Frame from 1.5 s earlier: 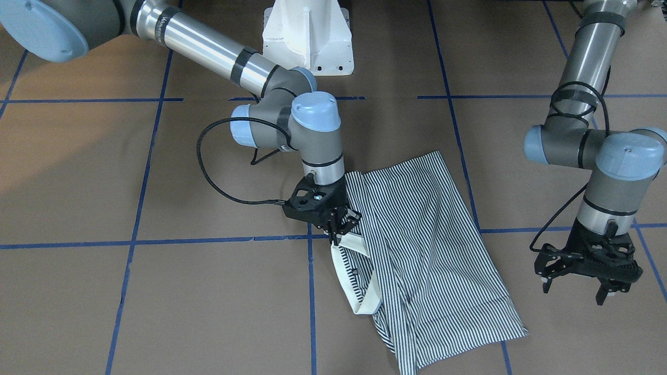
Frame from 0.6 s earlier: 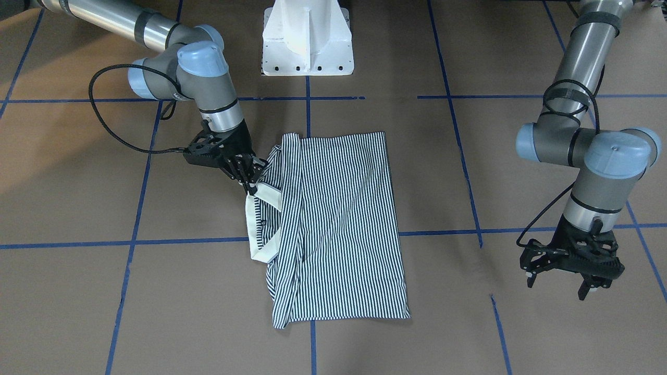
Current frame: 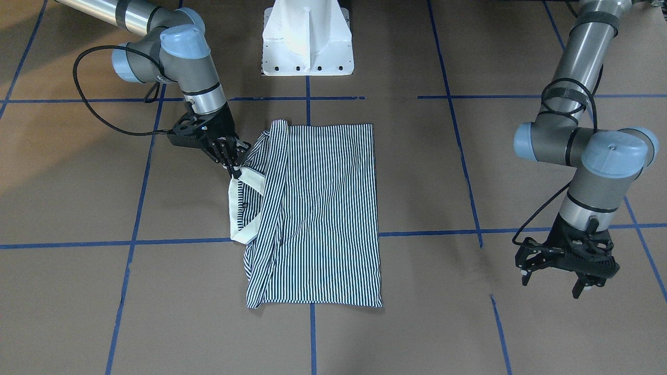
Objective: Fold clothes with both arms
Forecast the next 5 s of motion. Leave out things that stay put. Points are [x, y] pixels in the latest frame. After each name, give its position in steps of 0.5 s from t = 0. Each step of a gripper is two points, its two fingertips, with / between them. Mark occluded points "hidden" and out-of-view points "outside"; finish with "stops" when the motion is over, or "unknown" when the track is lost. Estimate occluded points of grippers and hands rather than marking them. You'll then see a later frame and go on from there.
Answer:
robot's left gripper: [573, 296]/[526, 283] [572, 295]/[526, 283] [572, 295]/[526, 283] [572, 295]/[526, 283] [571, 294]/[524, 282] [570, 294]/[523, 281] [568, 293]/[522, 281] [562, 291]/[516, 279] stops
robot's right gripper: [238, 178]/[236, 178] [234, 178]/[232, 178] [241, 171]/[219, 171] [258, 143]/[221, 142] [281, 131]/[246, 133] [288, 132]/[269, 134] [283, 129]/[270, 131] [283, 124]/[270, 127] stops

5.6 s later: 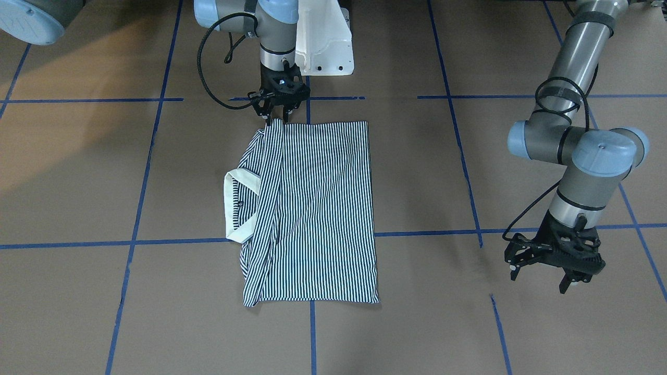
robot's right gripper: [286, 121]/[269, 125] [278, 125]/[277, 125] [269, 126]/[269, 127] [252, 119]/[251, 119] [262, 109]/[244, 110] [273, 115]/[238, 119] [280, 153]/[243, 155] [275, 163]/[239, 165] [268, 166]/[233, 169] [247, 177]/[210, 180] [210, 191]/[171, 195]

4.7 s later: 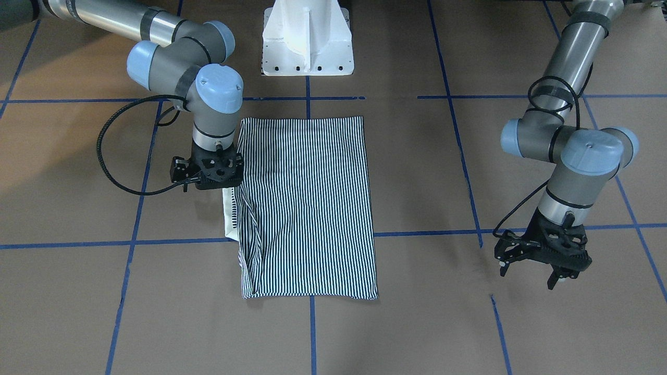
robot's left gripper: [547, 287]/[503, 274] [546, 286]/[502, 274] [543, 285]/[499, 273] [541, 284]/[498, 272] [538, 283]/[495, 271] [537, 283]/[494, 271] [520, 272]/[478, 260] [465, 220]/[429, 208] [410, 160]/[378, 153] [374, 124]/[344, 125] [362, 120]/[344, 123]
robot's right gripper: [226, 186]/[188, 189] [215, 193]/[175, 197] [271, 209]/[231, 210] [274, 228]/[234, 230] [246, 235]/[206, 238] [198, 246]/[155, 251] [205, 227]/[161, 233] [228, 182]/[189, 188] [236, 158]/[202, 162] stops

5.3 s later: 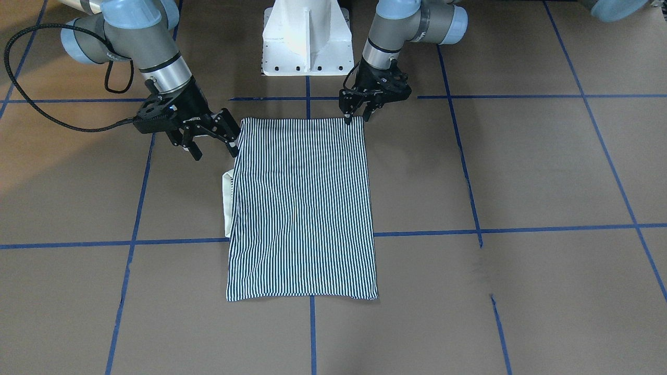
robot's left gripper: [363, 122]/[346, 124] [365, 124]/[348, 127] [363, 123]/[346, 126] [361, 123]/[347, 126] [354, 125]/[353, 125] stops
robot's right gripper: [236, 156]/[202, 159] [235, 157]/[201, 160] [235, 157]/[201, 160] [235, 157]/[201, 160] [236, 157]/[202, 160] [264, 150]/[233, 144] [270, 140]/[253, 131] [270, 134]/[253, 124] [269, 140]/[253, 130] stops

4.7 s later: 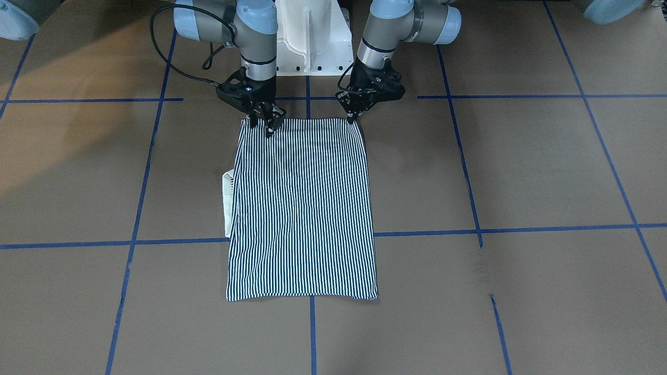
striped shirt with white collar: [301, 209] [300, 209] [300, 198] [301, 177] [303, 161] [305, 152] [307, 162] [308, 179] stops
robot's left gripper: [350, 124]/[349, 124] [350, 124]/[349, 124] [349, 123]/[348, 123] [345, 100]/[345, 100] [358, 47]/[357, 47] [365, 72]/[364, 71] [376, 116]/[375, 116] [377, 157]/[377, 157] [376, 175]/[375, 175] [376, 184]/[375, 184] [393, 183]/[370, 181]
robot's right gripper: [269, 137]/[255, 128] [264, 134]/[260, 132] [263, 134]/[262, 133] [262, 118]/[261, 117] [259, 73]/[258, 72] [259, 80]/[257, 79] [270, 125]/[268, 124] [274, 169]/[272, 169] [275, 195]/[274, 195] [273, 200]/[271, 199] [286, 200]/[269, 193]

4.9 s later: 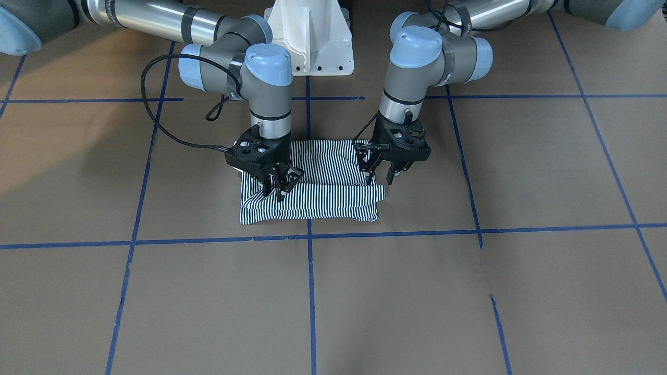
robot's left gripper: [388, 183]/[369, 183] [411, 177]/[373, 172] [412, 175]/[374, 170] [412, 174]/[374, 170] [411, 174]/[374, 170] [411, 174]/[373, 170] [400, 177]/[364, 176] [383, 188]/[348, 190] [384, 191]/[350, 193] [403, 213]/[367, 215] [428, 245]/[390, 247]
robot's right gripper: [282, 200]/[269, 195] [307, 188]/[274, 180] [314, 178]/[278, 175] [314, 183]/[278, 181] [309, 212]/[272, 208] [283, 246]/[243, 241] [286, 241]/[245, 237] [279, 234]/[237, 231] [276, 234]/[235, 231] stops

